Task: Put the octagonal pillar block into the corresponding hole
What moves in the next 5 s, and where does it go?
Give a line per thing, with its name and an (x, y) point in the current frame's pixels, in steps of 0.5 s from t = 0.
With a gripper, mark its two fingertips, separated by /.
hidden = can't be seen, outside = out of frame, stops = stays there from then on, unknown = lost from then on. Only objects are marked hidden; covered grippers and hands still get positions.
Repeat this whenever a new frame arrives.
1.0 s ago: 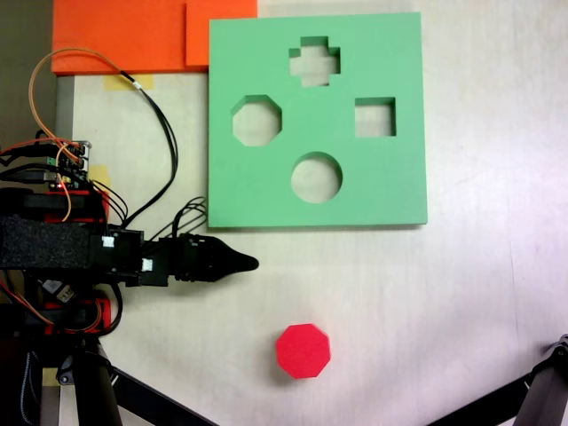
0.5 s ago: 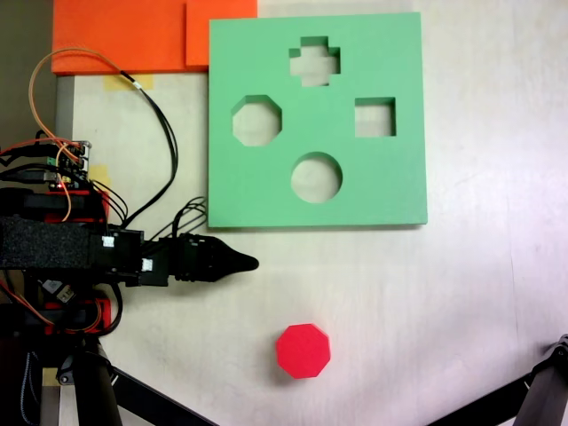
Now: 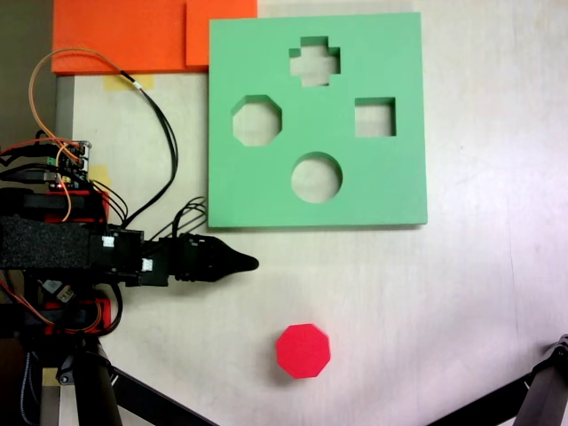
red octagonal pillar block: (303, 351) (303, 351) (303, 351) (303, 351) (303, 351) (303, 351) (303, 350) (298, 349) (291, 290) (284, 216) (266, 149)
black robot gripper: (258, 264)/(255, 264) (243, 304)/(238, 275) (223, 315)/(221, 270) (246, 344)/(246, 286) (280, 381)/(282, 309) (303, 407)/(306, 323) (300, 380)/(305, 325) (295, 375)/(300, 324) (285, 316)/(290, 263) (273, 243)/(279, 187) (251, 178)/(261, 121)

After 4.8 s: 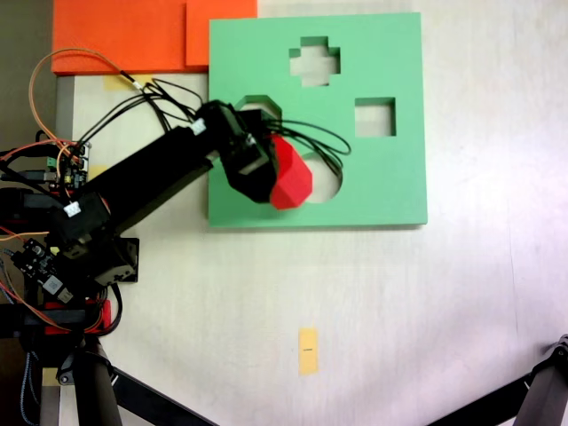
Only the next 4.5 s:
red octagonal pillar block: (280, 171) (245, 116) (247, 113) (249, 111) (251, 111) (254, 112) stops
black robot gripper: (266, 199)/(272, 142) (229, 146)/(244, 90) (232, 141)/(246, 86) (235, 140)/(249, 85) (238, 140)/(251, 85) (240, 143)/(254, 85) (257, 162)/(241, 99) (286, 250)/(263, 210) (282, 293)/(272, 276) (257, 274)/(254, 273)

